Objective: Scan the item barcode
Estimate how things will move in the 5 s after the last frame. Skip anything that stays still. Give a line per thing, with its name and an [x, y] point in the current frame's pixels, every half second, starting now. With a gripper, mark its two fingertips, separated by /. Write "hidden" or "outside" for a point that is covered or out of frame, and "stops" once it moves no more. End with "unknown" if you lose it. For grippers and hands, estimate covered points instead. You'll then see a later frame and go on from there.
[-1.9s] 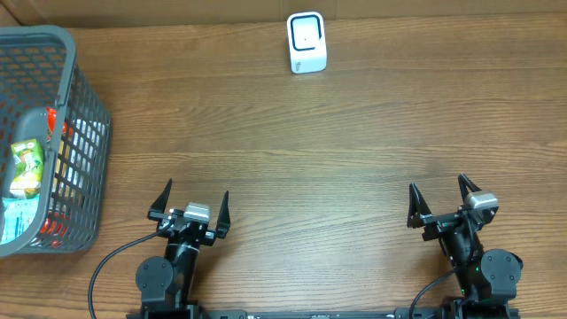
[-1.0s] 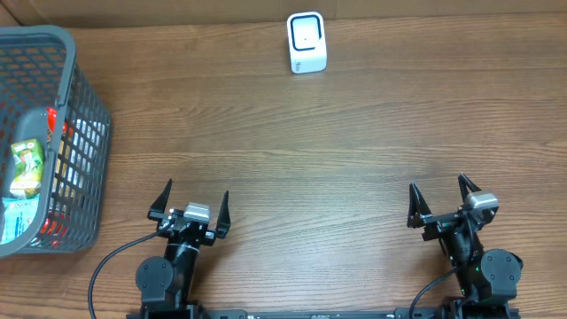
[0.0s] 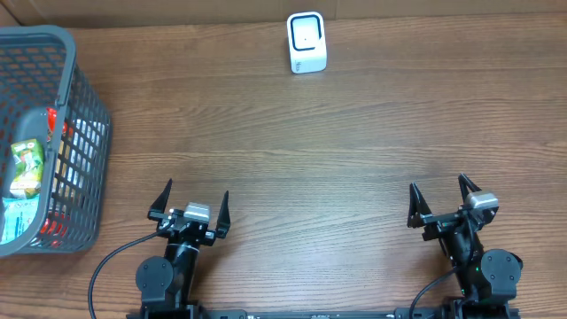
robot's left gripper: [175, 181]/[222, 192] [175, 181]/[222, 192] [176, 181]/[223, 192] [178, 179]/[226, 192] [154, 139]/[210, 156] [155, 102]/[210, 120] [132, 94]/[185, 91] outside outside/[3, 124] [8, 170]/[38, 148] [48, 164]/[73, 150]

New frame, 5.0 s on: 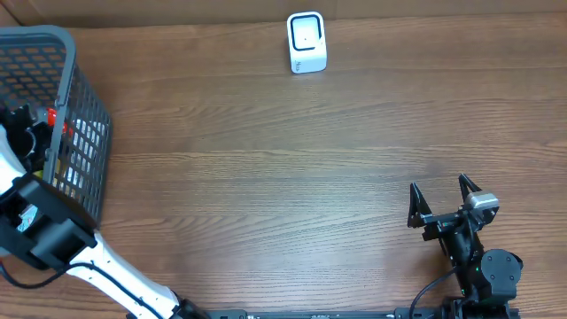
long spaghetti pack with orange ends: [56, 176] [56, 176] [56, 176] [53, 178] [44, 170] [15, 122] [41, 71] [187, 83] [281, 115] [321, 144] [326, 152]
robot's left gripper: [48, 164]/[73, 150] [48, 158]/[75, 143] [42, 153]/[70, 139] [45, 167]/[73, 155] [58, 165]/[60, 165] outside [28, 17]/[31, 17] [209, 68]/[211, 68] [299, 106]/[301, 106] [330, 128]/[332, 128] [319, 144]/[337, 141]

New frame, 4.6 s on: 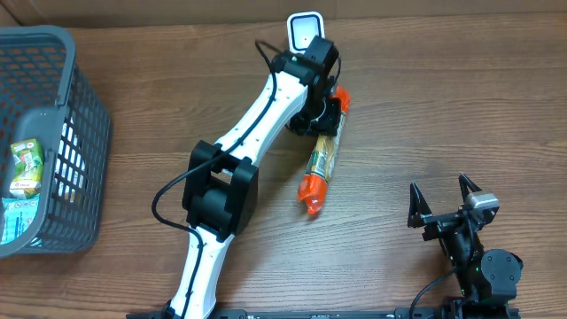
white tube with gold cap: [69, 162] [69, 162] [69, 162] hidden [69, 162] [69, 162] [68, 162] [65, 162] [36, 137] [7, 100] [114, 58]
robot's left gripper: [329, 133]/[330, 133] [316, 144]/[340, 141] [279, 98]/[302, 93] [129, 97]/[172, 77] outside/[25, 109] [4, 179]/[29, 145] [41, 183]/[73, 158] [70, 180]/[79, 175] [54, 164]/[54, 163] outside [121, 65]/[121, 65]

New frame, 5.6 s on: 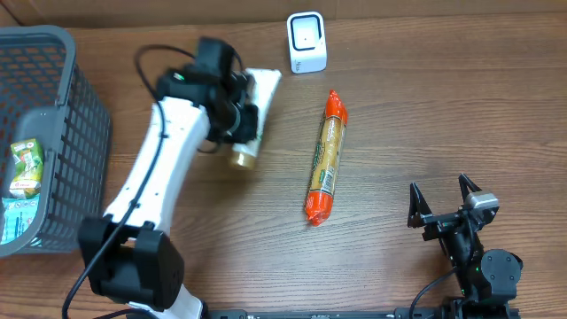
white tube with gold cap: [254, 118] [262, 141] [270, 163] stops
green and yellow pouch: [27, 167] [27, 167] [27, 167] [27, 167] [27, 167] [27, 167] [27, 167] [27, 167] hidden [29, 68] [63, 55]
robot's left gripper: [252, 136]/[252, 136] [270, 167]/[270, 167] [261, 175]/[282, 176] [228, 101]/[258, 100] [22, 114]/[55, 89] outside/[20, 135] outside/[38, 146] [15, 180]/[58, 164] [33, 172]/[34, 172] [45, 138]/[45, 138] [30, 27]/[30, 27]

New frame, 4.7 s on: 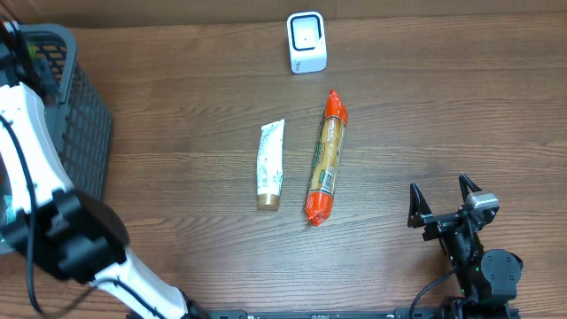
green and yellow pouch: [29, 68] [86, 46] [226, 152] [239, 170] [245, 178] stops
robot's left gripper: [27, 82]/[28, 82] [92, 65]/[92, 65] [226, 155]/[226, 155] [236, 182]/[243, 180] [229, 169]/[251, 164] [189, 104]/[218, 98] outside/[16, 110] outside/[9, 178] outside/[33, 181] outside/[35, 195] [6, 225]/[38, 211]

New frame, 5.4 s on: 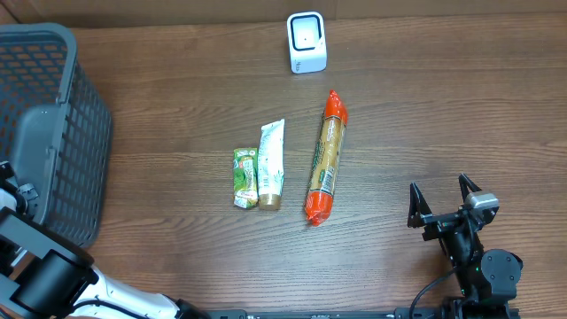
teal packet: hidden [66, 160] [66, 160] [66, 160] [66, 160] [66, 160] [39, 135] [59, 97] [184, 111] [219, 158] [222, 165]
robot's left gripper: [26, 213]/[26, 213] [19, 137]/[19, 137] outside outside/[41, 118] [42, 161]/[78, 149] [66, 158]/[67, 158] [49, 149]/[51, 148] outside [208, 118]/[210, 118] [221, 159]/[222, 159] [231, 163]/[232, 163]

